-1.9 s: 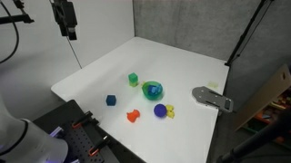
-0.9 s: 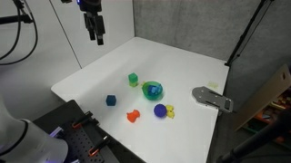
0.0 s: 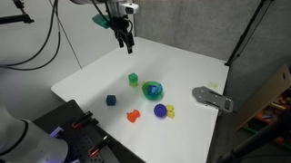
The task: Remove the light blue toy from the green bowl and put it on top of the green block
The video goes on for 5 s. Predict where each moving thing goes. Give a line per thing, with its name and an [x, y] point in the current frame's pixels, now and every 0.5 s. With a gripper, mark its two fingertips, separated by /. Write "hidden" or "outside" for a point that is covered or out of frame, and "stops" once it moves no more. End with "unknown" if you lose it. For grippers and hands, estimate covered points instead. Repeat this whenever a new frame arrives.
light blue toy: [156, 90] [156, 90] [156, 90] [156, 90] [156, 90] [156, 90] [156, 90] [155, 90] [158, 88] [153, 81] [145, 72]
gripper: [130, 54]/[123, 48] [142, 62]/[134, 57] [151, 72]/[143, 66] [153, 85]/[146, 79] [153, 86]/[146, 81] [154, 92]/[147, 85] [157, 91]/[150, 84] [157, 91]/[152, 86] [158, 89]/[156, 87] [157, 79]/[155, 77] [145, 72]/[143, 71]

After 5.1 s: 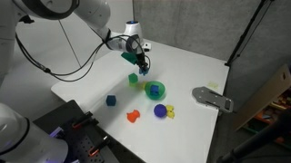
light blue toy: [144, 71] [136, 71] [134, 72] [134, 72] [134, 74] [127, 84] [120, 96] stops
green block: [133, 78] [133, 78] [133, 78] [133, 78] [134, 78] [131, 82] [129, 86] stops
gripper: [143, 71]/[142, 70] [135, 71]/[134, 70] [133, 72]/[131, 71] [133, 73]/[132, 73] [133, 74]/[132, 73] [135, 75]/[130, 72] [136, 73]/[129, 69] [135, 70]/[128, 65] [131, 73]/[124, 68] [129, 79]/[122, 75] [128, 84]/[122, 79]

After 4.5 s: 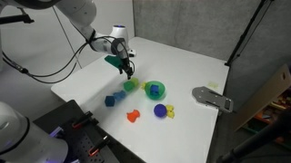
green block: [129, 86] [129, 86] [129, 86] [129, 86] [128, 86] [130, 83] [132, 79] [134, 76] stops
gripper: [129, 79]/[122, 74] [129, 83]/[122, 78] [130, 86]/[124, 81] [132, 86]/[127, 81] [131, 85]/[128, 82] [131, 84]/[128, 80] [134, 79]/[131, 76] [138, 76]/[135, 72] [138, 75]/[135, 72] [140, 72]/[135, 66] [143, 66]/[138, 60]

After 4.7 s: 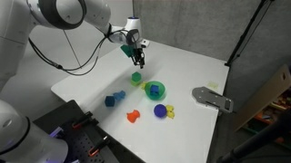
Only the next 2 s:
gripper: [142, 68]/[137, 63] [143, 66]/[136, 60] [140, 67]/[131, 62] [134, 59]/[124, 54] [128, 47]/[117, 42]

